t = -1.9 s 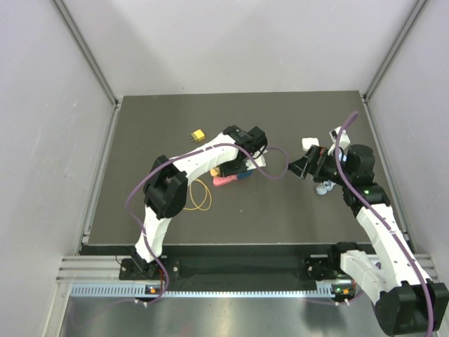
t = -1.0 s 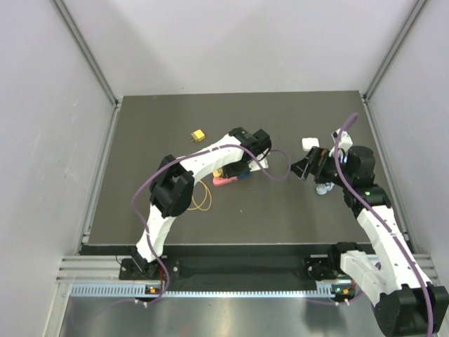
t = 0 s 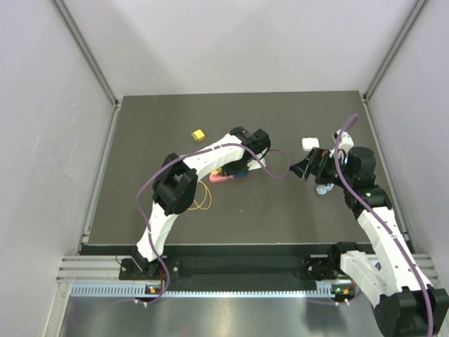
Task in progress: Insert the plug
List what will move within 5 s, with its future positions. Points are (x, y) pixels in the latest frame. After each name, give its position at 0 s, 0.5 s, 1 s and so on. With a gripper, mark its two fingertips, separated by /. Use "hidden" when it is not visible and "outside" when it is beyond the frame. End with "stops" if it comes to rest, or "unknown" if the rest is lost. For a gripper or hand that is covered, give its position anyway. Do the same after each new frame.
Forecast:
pink triangular power strip: (226, 169) (225, 167) (225, 167) (224, 166) (218, 162) (210, 154) (207, 148) stops
blue cube adapter: (240, 167) (239, 165) (239, 165) (238, 164) (232, 159) (223, 150) (219, 144) stops
yellow charger with looped cable: (198, 189) (198, 188) (198, 188) (197, 188) (195, 186) (192, 182) (191, 177) stops
robot's left gripper: (216, 167)/(218, 174) (218, 162)/(220, 172) (217, 159)/(220, 169) (215, 165)/(217, 172) (211, 166)/(211, 166) (201, 156)/(201, 157) (197, 147)/(199, 150) (200, 136)/(209, 150) (208, 119)/(228, 134) (194, 129)/(215, 131) (168, 114)/(184, 110)
robot's right gripper: (290, 167)/(308, 169) (291, 162)/(309, 163) (292, 163)/(309, 164) (293, 161)/(311, 162) (293, 161)/(311, 162) (293, 161)/(311, 162) (292, 161)/(310, 163) (293, 159)/(312, 160) (311, 153)/(333, 164) (309, 139)/(332, 147) (285, 150)/(308, 153)

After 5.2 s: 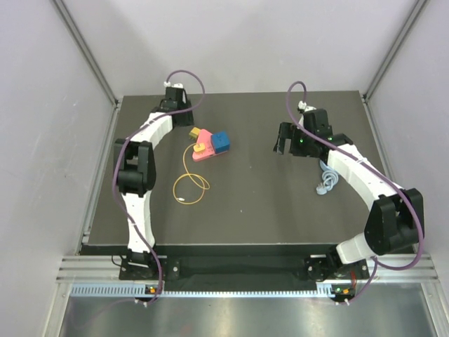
small yellow plug adapter: (194, 133) (194, 135) hidden hidden hidden (247, 153) (250, 163) (250, 166) (267, 158) (308, 149) (340, 154)
robot's left gripper: (177, 124)/(190, 122) (185, 131)/(200, 132) (189, 135)/(203, 138) (189, 133)/(198, 135) (226, 134)/(235, 143) (240, 148)/(247, 160) (242, 156)/(249, 168) (242, 161)/(248, 172) (238, 155)/(251, 179) (226, 148)/(243, 169) (222, 156)/(240, 177)
robot's right gripper: (276, 149)/(298, 151) (274, 147)/(296, 149) (274, 147)/(296, 148) (271, 138)/(292, 140) (252, 137)/(265, 139) (244, 149)/(254, 150) (244, 157)/(251, 157) (244, 163)/(248, 163) (251, 160)/(253, 160) (318, 146)/(322, 148) (356, 154)/(360, 156)

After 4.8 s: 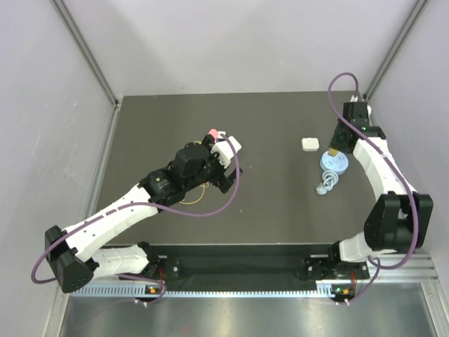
small yellow plug adapter: (333, 151) (348, 158) (334, 169) (314, 175) (302, 168) (295, 164) (292, 168) (290, 170) (289, 172) stops
round light-blue power strip with cord: (332, 169) (332, 169) (317, 174) (298, 185) (291, 191) stops
robot's right gripper: (335, 147)/(340, 148) (358, 154)/(363, 155) (334, 166)/(338, 167) (306, 182)/(310, 183) (299, 158)/(303, 156) (292, 162)/(293, 159) (291, 167)/(292, 164) (288, 170)/(288, 167) (286, 172)/(286, 169) stops

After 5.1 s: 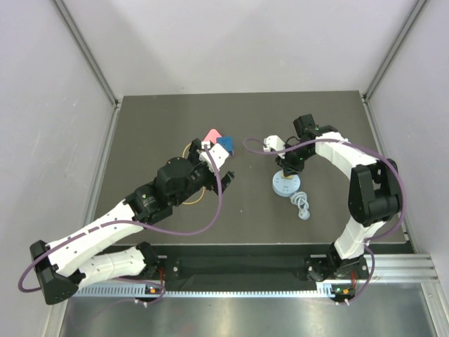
small yellow plug adapter: (288, 173) (290, 163) (290, 162) (290, 162) (290, 162) (290, 162) (290, 162) (290, 162) (290, 162) (290, 162) hidden
white square plug adapter: hidden (310, 144) (310, 144) (310, 144) (310, 144) (310, 144) (312, 144) (313, 134) (263, 143) (239, 148) (237, 149)
round light-blue power strip with cord: (290, 192) (289, 181) stops
robot's left gripper: (213, 151)/(233, 172) (212, 151)/(233, 171) (212, 151)/(233, 171) (211, 150)/(232, 171) (211, 150)/(232, 171) (211, 150)/(232, 170) (213, 153)/(233, 171) (209, 139)/(230, 145) (215, 143)/(227, 142) (225, 146)/(233, 144) (233, 147)/(234, 147)
robot's right gripper: (285, 174)/(286, 170) (288, 165)/(292, 155) (285, 147)/(295, 132) (301, 134)/(324, 128) (300, 142)/(322, 139) (302, 146)/(322, 145) (305, 146)/(318, 144) (305, 131)/(320, 129) (251, 148)/(264, 139) (237, 155)/(249, 145) (233, 156)/(245, 146)

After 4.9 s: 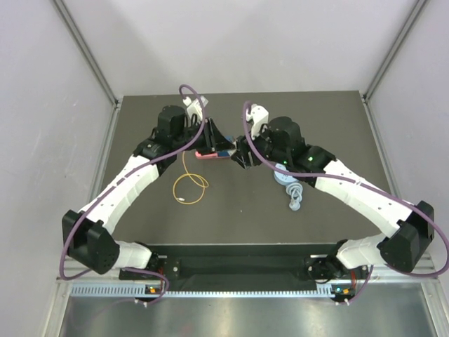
white square plug adapter: (236, 148) (243, 154) (250, 145) (257, 140) (263, 137) (266, 139) (310, 106) (294, 147) (291, 167) stops
robot's left gripper: (231, 147)/(234, 146) (237, 151)/(238, 151) (241, 142)/(242, 141) (250, 133)/(250, 133) (255, 135)/(256, 135) (250, 136)/(255, 138) (217, 150)/(232, 159) (194, 163)/(214, 178) (182, 158)/(205, 171) stops
robot's right gripper: (233, 156)/(245, 146) (230, 158)/(250, 144) (264, 146)/(285, 139) (259, 135)/(267, 136) (260, 132)/(261, 132) (262, 132)/(262, 132) (306, 100)/(309, 99) (291, 151)/(292, 148) (284, 172)/(285, 170) stops

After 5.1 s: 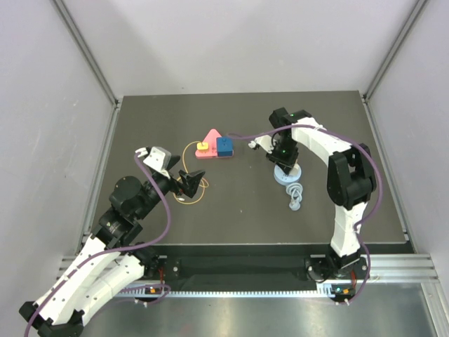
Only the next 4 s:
small yellow plug adapter: (290, 162) (290, 162) (290, 162) (292, 163) (291, 161) (287, 156) stops
white square plug adapter: (289, 169) (289, 169) (288, 169) (288, 171) (287, 169) (284, 165) stops
robot's left gripper: (181, 157)/(204, 170) (180, 157)/(204, 170) (180, 156)/(204, 169) (180, 156)/(203, 169) (180, 156)/(203, 169) (180, 156)/(203, 169) (181, 156)/(204, 169) (196, 155)/(217, 165) (201, 151)/(219, 158)
robot's right gripper: (287, 173)/(287, 171) (286, 172)/(286, 170) (285, 173)/(286, 171) (285, 176)/(286, 174) (286, 175)/(286, 173) (278, 157)/(282, 147) (273, 152)/(290, 134) (276, 152)/(300, 147) (293, 150)/(316, 152)

